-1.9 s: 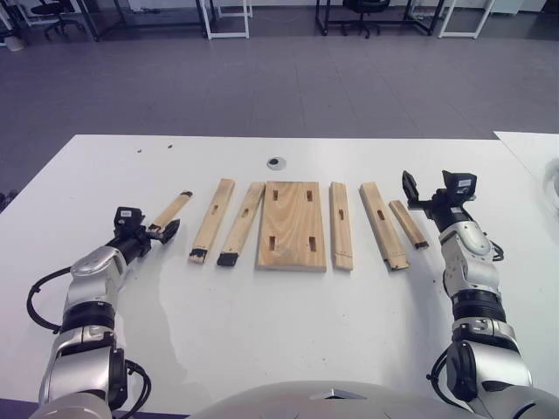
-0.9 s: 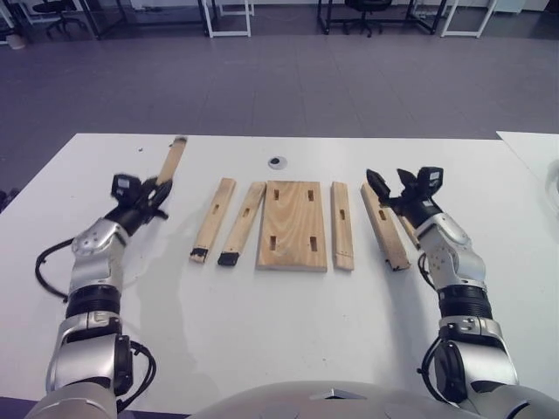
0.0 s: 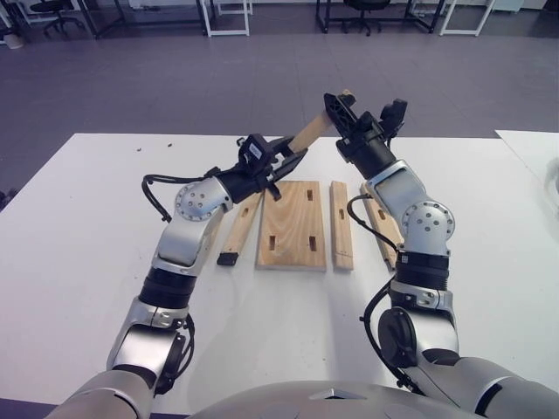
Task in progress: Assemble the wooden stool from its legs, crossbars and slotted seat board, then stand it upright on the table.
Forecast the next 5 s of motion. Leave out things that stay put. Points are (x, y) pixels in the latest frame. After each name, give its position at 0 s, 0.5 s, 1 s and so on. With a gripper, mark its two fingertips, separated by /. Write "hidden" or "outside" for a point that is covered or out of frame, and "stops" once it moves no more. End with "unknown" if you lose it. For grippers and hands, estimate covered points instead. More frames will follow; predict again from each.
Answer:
short wooden crossbar: (320, 124) (377, 177) (367, 192) (358, 194) (358, 196) (353, 192) (340, 177) (327, 163) (303, 169) (272, 189) (262, 201)
plain wooden leg: (341, 225) (341, 225) (339, 224) (342, 225) (348, 226) (344, 220) (324, 203) (303, 186) (274, 189) (239, 205) (224, 209)
left gripper: (294, 137)/(308, 149) (259, 153)/(280, 168) (257, 155)/(280, 167) (256, 156)/(280, 168) (253, 157)/(276, 169) (254, 154)/(277, 163) (263, 144)/(283, 148) (272, 135)/(288, 132) (253, 146)/(268, 141) (215, 171)/(230, 166) (202, 180)/(218, 174)
right gripper: (325, 94)/(341, 95) (385, 153)/(397, 156) (375, 171)/(386, 173) (360, 174)/(372, 175) (352, 186)/(370, 185) (341, 195)/(361, 190) (324, 196)/(343, 186) (306, 198)/(325, 182) (311, 216)/(329, 195) (330, 243)/(347, 218) (325, 255)/(340, 228)

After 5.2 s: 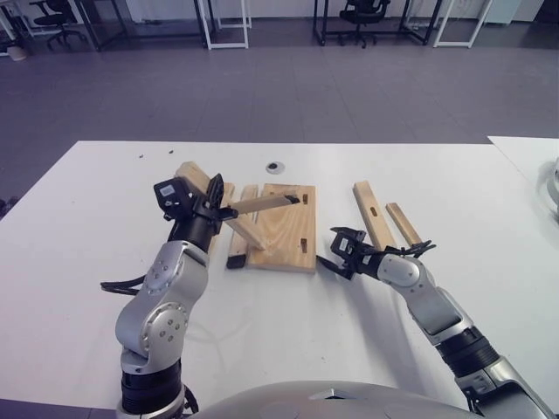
slotted wooden seat board: (285, 228) (292, 227) (302, 232) stops
short wooden crossbar: (264, 203) (288, 212) (313, 220) (315, 221) (315, 221) (315, 221) (315, 221) (314, 221) (314, 221) (319, 221) (324, 221)
plain wooden leg: (223, 208) (245, 202) (266, 216) (268, 217) (268, 217) (268, 217) (268, 217) (267, 217) (266, 217) (272, 220) (278, 221)
wooden leg with black taped tip: (243, 226) (242, 225) (242, 224) (242, 224) (243, 221) (247, 212) (296, 106) (347, 145) (398, 185) (386, 200) (377, 208)
left gripper: (204, 179)/(220, 174) (242, 185)/(261, 184) (233, 154)/(267, 157) (203, 183)/(242, 188) (226, 232)/(256, 236) (233, 228)/(252, 230) (262, 131)/(286, 146) (239, 127)/(268, 144) (217, 124)/(250, 141) (227, 119)/(266, 138) (238, 116)/(281, 135)
right gripper: (316, 256)/(330, 229) (329, 244)/(346, 218) (359, 212)/(385, 192) (371, 209)/(397, 193) (366, 215)/(392, 201) (364, 209)/(390, 196) (333, 42)/(348, 45) (376, 94)/(391, 99) (420, 147)/(434, 152) (397, 158)/(412, 162) (383, 161)/(400, 163)

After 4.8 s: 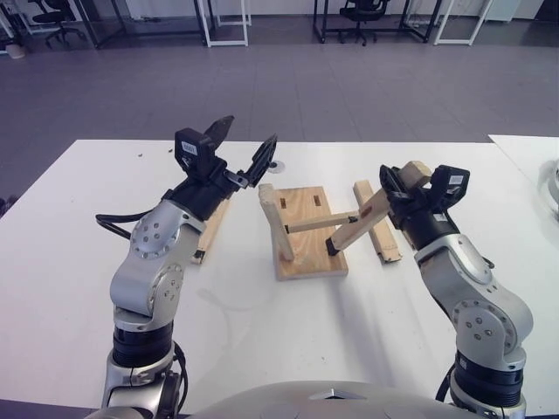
slotted wooden seat board: (304, 233) (307, 231) (309, 230) (307, 234) (297, 247) (286, 259) (290, 259) (294, 259) (297, 251) (303, 246) (310, 247)
short wooden crossbar: (322, 222) (326, 219) (330, 217) (321, 222) (292, 239) (262, 255) (258, 235) (255, 214) (283, 186) (305, 173) (310, 173)
short wooden crossbar: hidden hidden hidden (408, 225) (408, 225) (408, 225) hidden hidden (408, 225) (408, 225) (425, 149)
plain wooden leg: (276, 222) (282, 221) (288, 220) (280, 220) (250, 224) (220, 227) (239, 205) (259, 183) (309, 169) (340, 166) (345, 165)
wooden leg with black taped tip: (378, 209) (376, 207) (374, 204) (362, 213) (334, 241) (307, 268) (274, 251) (241, 233) (252, 189) (270, 166) (274, 167)
left gripper: (233, 116)/(276, 135) (246, 116)/(289, 135) (258, 116)/(303, 134) (256, 141)/(296, 161) (232, 203)/(259, 231) (208, 264)/(222, 301) (219, 256)/(235, 290) (230, 248)/(247, 278) (241, 216)/(261, 241) (251, 205)/(271, 229) (256, 123)/(283, 129)
right gripper: (383, 165)/(398, 168) (383, 155)/(403, 155) (383, 145)/(408, 143) (372, 159)/(396, 151) (346, 208)/(358, 192) (320, 257)/(321, 232) (320, 244)/(325, 221) (321, 231)/(329, 210) (363, 200)/(381, 187) (397, 209)/(416, 203) (417, 156)/(435, 152)

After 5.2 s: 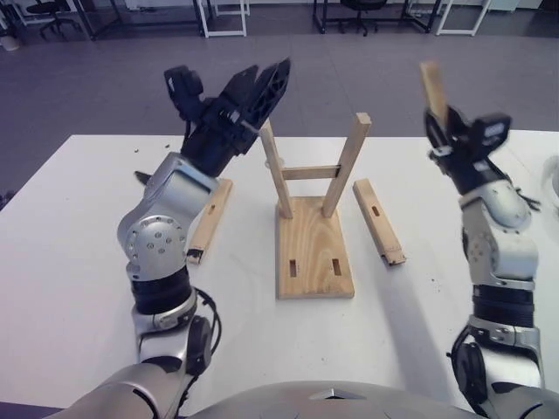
short wooden crossbar: (436, 98) (307, 65) (266, 108) (180, 191) (186, 190) (183, 191) (178, 195) (171, 194) (172, 195) (216, 125) (272, 38)
wooden leg with black band: (211, 222) (211, 222) (211, 222) (211, 221) (208, 220) (198, 222) (185, 226) (180, 226) (180, 225) (232, 159) (296, 76)
left gripper: (257, 65)/(289, 58) (290, 21)/(306, 17) (250, 79)/(264, 74) (167, 177)/(175, 173) (174, 177)/(183, 173) (174, 180)/(184, 176) (170, 186)/(183, 183) (166, 206)/(185, 208) (164, 229)/(183, 233) (201, 175)/(223, 186) (249, 101)/(275, 123)
right gripper: (427, 109)/(447, 106) (304, 85)/(326, 63) (305, 117)/(329, 94) (360, 175)/(389, 163) (361, 192)/(388, 182) (361, 195)/(387, 185) (360, 193)/(385, 183) (358, 189)/(384, 178) (360, 197)/(386, 187) (353, 119)/(378, 113) (343, 20)/(366, 19)

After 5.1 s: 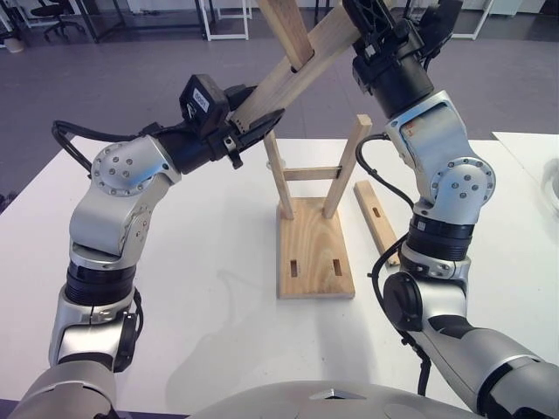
slotted wooden seat board: (314, 248) (314, 248) (314, 248) (336, 246) (335, 247) (334, 247) (333, 247) (332, 247) (330, 246) (329, 244) (325, 243)
short wooden crossbar: (312, 174) (312, 174) (312, 174) (322, 175) (320, 175) (317, 175) (314, 176) (311, 176) (307, 175) (302, 173) (297, 173)
short wooden crossbar: (283, 21) (324, 111) (369, 221) (357, 230) (356, 226) (356, 222) (352, 221) (348, 221) (353, 220) stops
plain wooden leg: (347, 166) (347, 167) (347, 168) (354, 163) (350, 163) (346, 162) (342, 162) (339, 161) (335, 160) (329, 158) (324, 157)
wooden leg with black taped tip: (277, 168) (277, 169) (277, 170) (291, 175) (288, 177) (285, 178) (282, 179) (279, 180) (275, 179) (270, 178) (265, 179)
wooden leg with black band: (309, 59) (352, 139) (403, 230) (404, 216) (401, 211) (397, 207) (393, 205) (388, 204) (394, 203) (399, 199) (396, 198)
left gripper: (259, 86)/(285, 110) (260, 143)/(287, 170) (242, 202)/(275, 232) (228, 186)/(266, 211) (235, 190)/(271, 215) (241, 194)/(277, 219) (246, 196)/(280, 221) (249, 197)/(282, 222) (250, 197)/(283, 222) (252, 197)/(284, 222) (256, 199)/(287, 223)
right gripper: (341, 0)/(363, 0) (370, 76)/(389, 80) (414, 190)/(429, 196) (393, 181)/(408, 177) (388, 176)/(403, 173) (384, 172)/(398, 168) (378, 171)/(392, 167) (371, 170)/(385, 166) (377, 169)/(391, 165) stops

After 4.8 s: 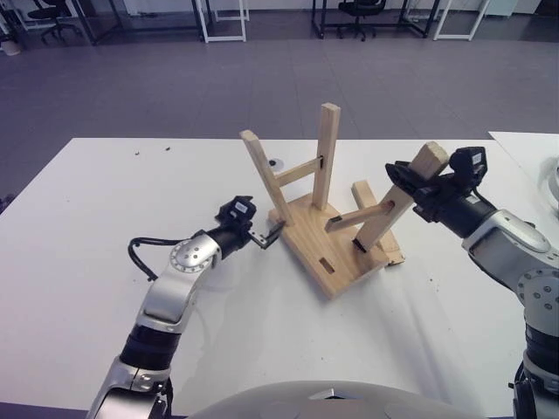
slotted wooden seat board: (328, 243) (322, 244) (323, 242) (325, 243) (320, 242) (316, 239) (306, 235) (298, 232) stops
short wooden crossbar: (299, 172) (294, 175) (295, 174) (300, 175) (295, 175) (291, 172) (283, 167) (273, 163) stops
short wooden crossbar: (359, 216) (347, 218) (346, 216) (346, 214) (335, 216) (332, 216) (324, 208) (313, 203) stops
plain wooden leg: (326, 156) (321, 157) (322, 156) (326, 158) (321, 159) (316, 156) (309, 150) (299, 148) stops
wooden leg with black taped tip: (266, 177) (262, 182) (264, 182) (270, 181) (266, 182) (261, 179) (251, 173) (239, 169) stops
wooden leg with black band: (402, 197) (386, 199) (384, 194) (381, 194) (369, 196) (367, 194) (363, 190) (351, 184) stops
wooden leg with chipped tip: (377, 223) (378, 223) (379, 224) (379, 224) (375, 224) (374, 224) (376, 223) (379, 223) (384, 215) (407, 174) (354, 81)
left gripper: (253, 197)/(285, 222) (261, 201)/(289, 224) (268, 199)/(294, 223) (274, 194)/(297, 223) (270, 193)/(293, 221) (265, 191)/(289, 218) (254, 183)/(281, 208) (237, 174)/(271, 194) (216, 177)/(249, 193) (197, 157)/(230, 166) (211, 60)/(239, 62)
right gripper: (386, 164)/(400, 161) (368, 170)/(382, 165) (365, 168)/(378, 163) (362, 168)/(375, 162) (350, 169)/(363, 164) (347, 171)/(360, 165) (361, 177)/(377, 171) (407, 179)/(426, 175) (373, 223)/(397, 218) (400, 190)/(423, 186) (360, 115)/(387, 93)

